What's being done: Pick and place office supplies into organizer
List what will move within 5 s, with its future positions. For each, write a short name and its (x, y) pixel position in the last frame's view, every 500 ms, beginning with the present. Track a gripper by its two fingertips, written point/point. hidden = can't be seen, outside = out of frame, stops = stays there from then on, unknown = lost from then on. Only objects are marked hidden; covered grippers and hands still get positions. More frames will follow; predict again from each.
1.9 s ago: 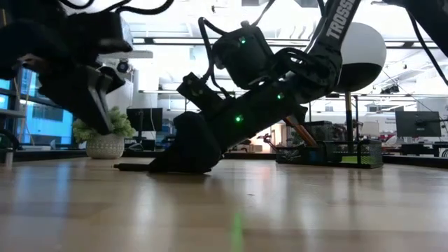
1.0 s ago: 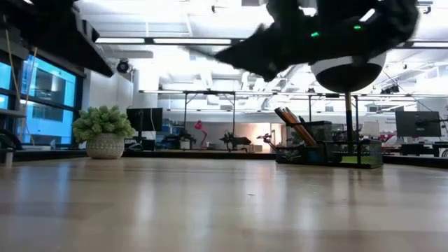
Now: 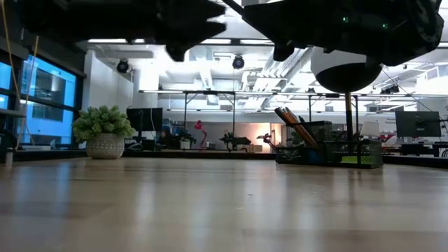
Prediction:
black pen: (237, 8) (236, 8) (235, 10) (238, 16) (242, 28) (241, 37) (241, 42) (245, 40) (248, 42) (246, 49) (178, 138)
robot's left gripper: (225, 28)/(226, 14) (235, 13)/(236, 4) (235, 13)/(235, 11) (235, 14)/(235, 13) (264, 13)/(264, 13) (269, 20)/(269, 20) (267, 39)/(267, 39) (266, 46)/(267, 43) (265, 49)/(267, 46) (264, 58)/(265, 56) (259, 70)/(258, 66)
robot's right gripper: (244, 9)/(243, 11) (242, 17)/(242, 18) (241, 28)/(240, 30) (240, 38)/(240, 39) (226, 54)/(226, 55) (224, 48)/(224, 48) (225, 57)/(225, 57) (233, 45)/(231, 48) (237, 40)/(227, 55) (238, 47)/(227, 62) (228, 47)/(222, 59)

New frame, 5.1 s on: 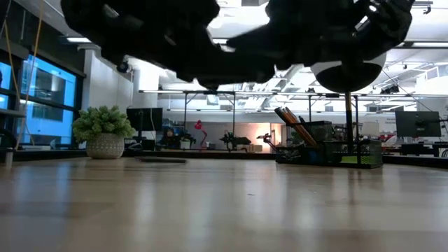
black pen: (161, 160) (127, 157) (127, 157) (127, 157) (127, 157) (127, 157) (126, 157) (144, 153) (167, 148) (191, 127) (216, 96)
robot's left gripper: (257, 79)/(254, 76) (229, 89)/(228, 88) (171, 113)/(173, 114) (153, 129)/(159, 129) (144, 138)/(148, 140) (138, 146)/(142, 149) (135, 155)/(139, 157) (140, 156)/(141, 157) (155, 152)/(156, 153) (211, 113)/(211, 113) (243, 42)/(243, 42)
robot's right gripper: (227, 41)/(221, 54) (228, 76)/(227, 84) (226, 74)/(226, 82) (228, 76)/(226, 84) (228, 76)/(227, 84) (229, 80)/(228, 87) (230, 82)/(229, 90) (230, 83)/(229, 90) (230, 83)/(229, 90) (247, 97)/(249, 103) (254, 67)/(258, 75)

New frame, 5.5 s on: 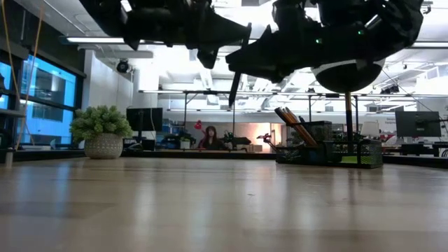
black pen: (240, 65) (237, 77) (250, 86) (288, 82) (302, 95) (316, 107) (311, 130) stops
robot's left gripper: (245, 33)/(245, 33) (243, 44)/(243, 44) (234, 50)/(233, 41) (202, 38)/(201, 21) (207, 47)/(206, 37) (210, 41)/(209, 30) (206, 47)/(205, 38) (196, 44)/(193, 40) (156, 49)/(155, 49) (125, 60)/(125, 59) (116, 67)/(116, 67)
robot's right gripper: (225, 59)/(228, 66) (228, 65)/(228, 66) (233, 80)/(234, 80) (284, 76)/(285, 76) (300, 94)/(301, 94) (303, 101)/(309, 99) (305, 106)/(311, 105) (288, 77)/(290, 78) (306, 69)/(306, 71) (337, 62)/(335, 64) (345, 63)/(344, 65)

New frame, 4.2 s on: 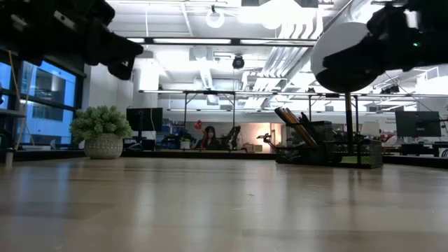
robot's left gripper: (142, 50)/(141, 50) (118, 74)/(118, 74) (112, 67)/(112, 67) (104, 58)/(104, 58) (97, 52)/(97, 52) (109, 63)/(109, 63) stops
robot's right gripper: (321, 59)/(320, 62) (343, 60)/(341, 63) (346, 61)/(345, 62) stops

